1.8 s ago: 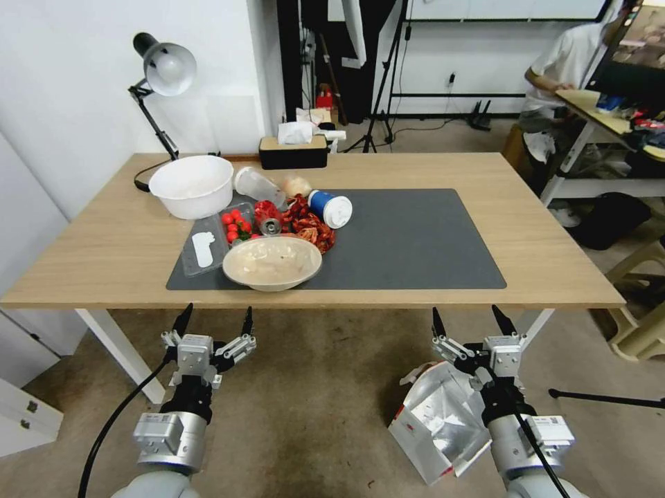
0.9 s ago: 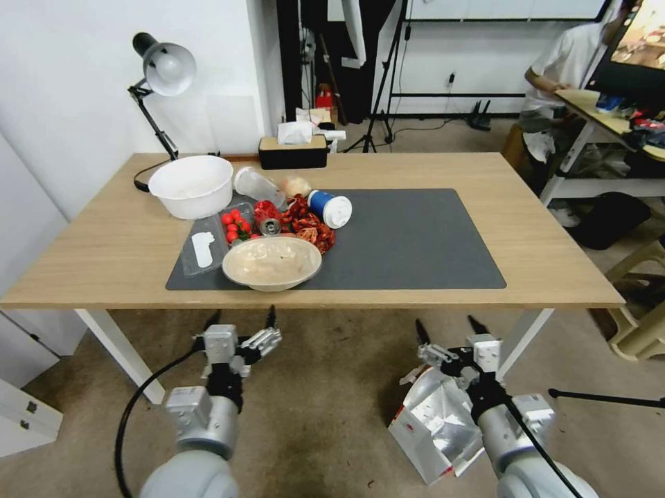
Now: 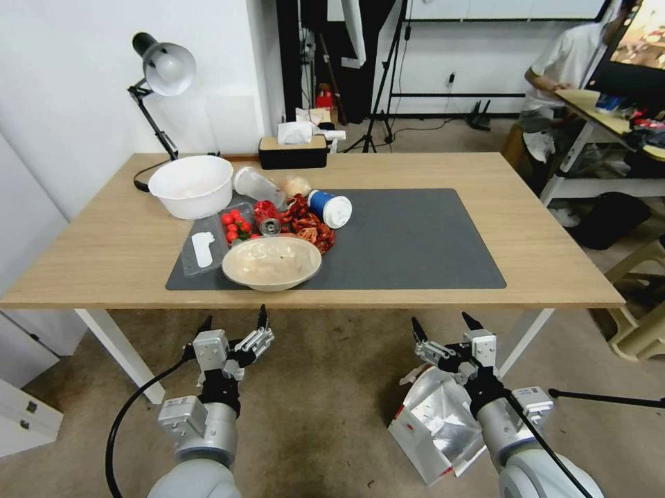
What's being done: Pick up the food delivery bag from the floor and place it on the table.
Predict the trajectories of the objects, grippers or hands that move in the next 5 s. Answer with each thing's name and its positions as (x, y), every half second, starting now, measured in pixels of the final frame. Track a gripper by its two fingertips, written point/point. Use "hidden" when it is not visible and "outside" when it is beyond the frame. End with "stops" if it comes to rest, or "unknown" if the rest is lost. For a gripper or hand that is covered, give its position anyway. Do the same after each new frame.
white and red delivery bag: (443, 421) (445, 419) (447, 417) (449, 414) (452, 411) (455, 408) (458, 405) (461, 402) (464, 399) (467, 396) (471, 392)

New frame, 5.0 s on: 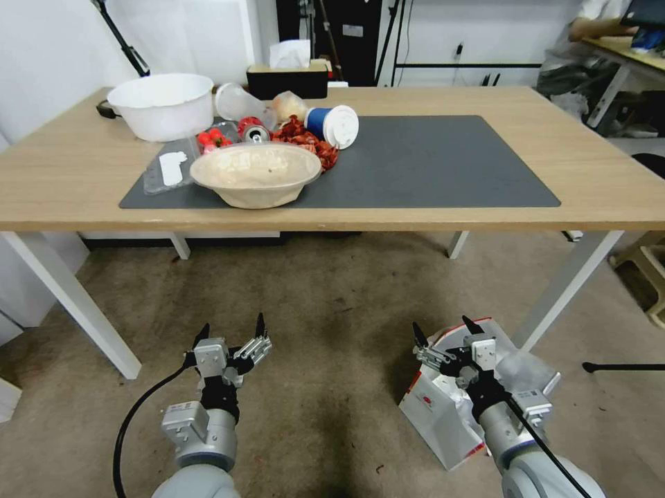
white and red delivery bag: (471, 392) (474, 389) (477, 386) (481, 382) (484, 379) (487, 375) (491, 372) stops
robot's right gripper: (463, 318)/(415, 324) (464, 319)/(416, 325) (465, 319)/(417, 326) (464, 320)/(417, 326) (462, 319)/(415, 326) (461, 320)/(414, 327) (461, 320)/(414, 327) (460, 321)/(413, 329) (467, 318)/(419, 326) (566, 316)/(503, 312) (659, 348)/(587, 332)

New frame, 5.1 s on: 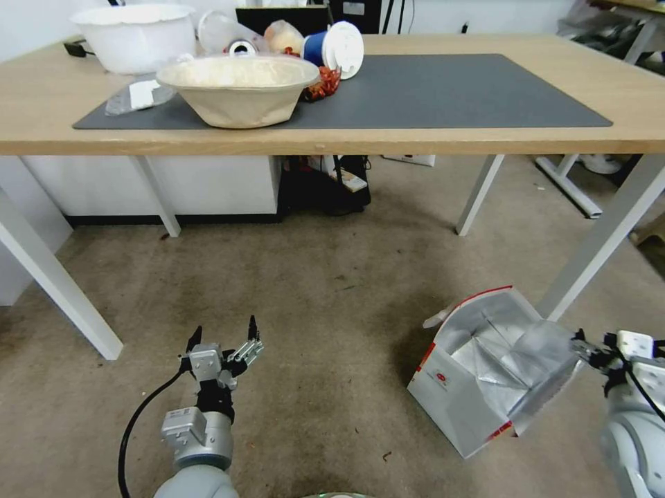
white and red delivery bag: (489, 369) (489, 372) (491, 375) (492, 377) (491, 373) (482, 367) (465, 366) (446, 368) (441, 400) (443, 413) (431, 422)
robot's left gripper: (204, 327)/(254, 316) (205, 329)/(256, 319) (203, 328)/(254, 318) (200, 326)/(252, 316) (198, 325)/(250, 314) (193, 324)/(246, 312) (188, 320)/(242, 308) (188, 320)/(241, 307) (186, 319)/(240, 306) (181, 318)/(235, 305) (176, 314)/(231, 299)
robot's right gripper: (648, 345)/(580, 329) (617, 356)/(557, 343) (606, 372)/(549, 358) (585, 370)/(554, 361) (565, 365)/(563, 365) (534, 318)/(534, 318) (496, 276)/(496, 276) (458, 275)/(458, 276) (460, 315)/(460, 315) (463, 330)/(463, 330) (455, 342)/(455, 342)

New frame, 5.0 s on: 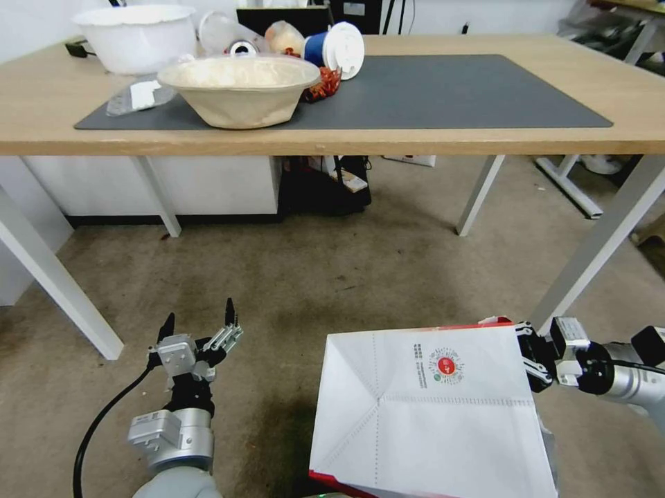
robot's right gripper: (455, 342)/(455, 342) (448, 351)/(448, 351) stops

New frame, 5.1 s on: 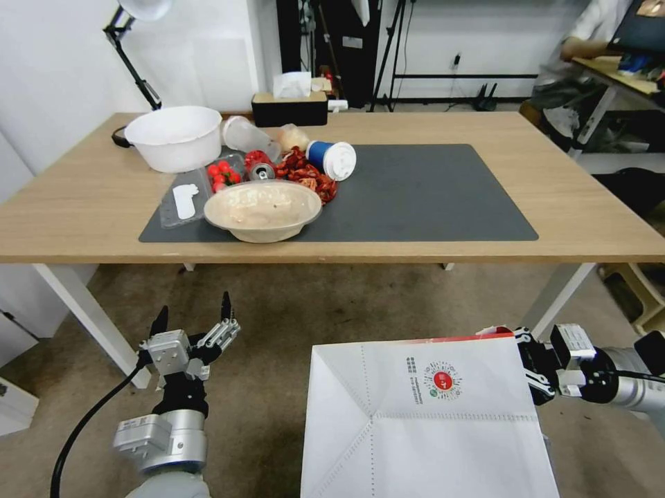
white and red delivery bag: (426, 430) (426, 430) (425, 430) (424, 430) (423, 430) (423, 430) (423, 430) (423, 430) (423, 430) (426, 397) (457, 272)
robot's right gripper: (450, 354)/(450, 354) (451, 352)/(451, 352) (449, 354)/(449, 354) (448, 354)/(448, 355) (447, 354)/(448, 355) (448, 354)/(448, 354) (447, 354)/(447, 354) (447, 354)/(447, 355) (447, 353)/(447, 354) (458, 307)/(458, 308) (527, 169)/(527, 169)

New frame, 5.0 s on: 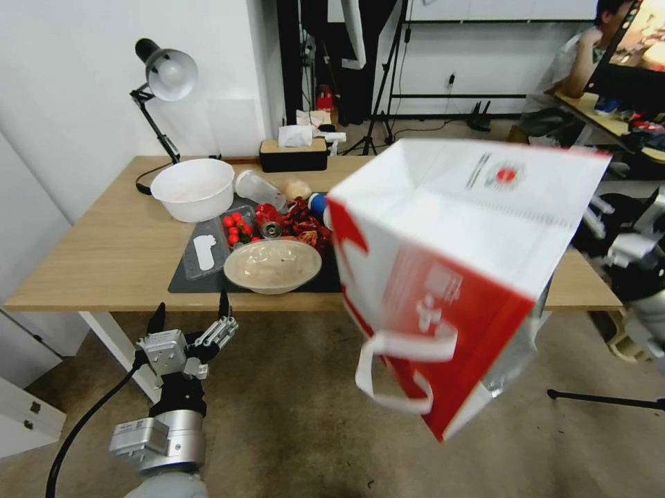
white and red delivery bag: (457, 272) (485, 241) (502, 224) (500, 214) (497, 219) (489, 205) (471, 189) (462, 188) stops
robot's left gripper: (167, 303)/(225, 289) (167, 304)/(226, 290) (165, 304)/(225, 290) (163, 303)/(224, 289) (162, 303)/(223, 289) (158, 303)/(220, 288) (157, 303)/(220, 289) (159, 303)/(222, 288) (158, 301)/(221, 287) (180, 312)/(239, 306) (187, 329)/(242, 325)
robot's right gripper: (527, 169)/(527, 169) (557, 149)/(557, 149) (573, 144)/(573, 144) (572, 151)/(571, 151) (565, 152)/(565, 152) (582, 146)/(566, 141) (599, 142)/(557, 129) (597, 151)/(550, 139) (569, 154)/(514, 159) (553, 268)/(499, 274) (533, 303)/(484, 304)

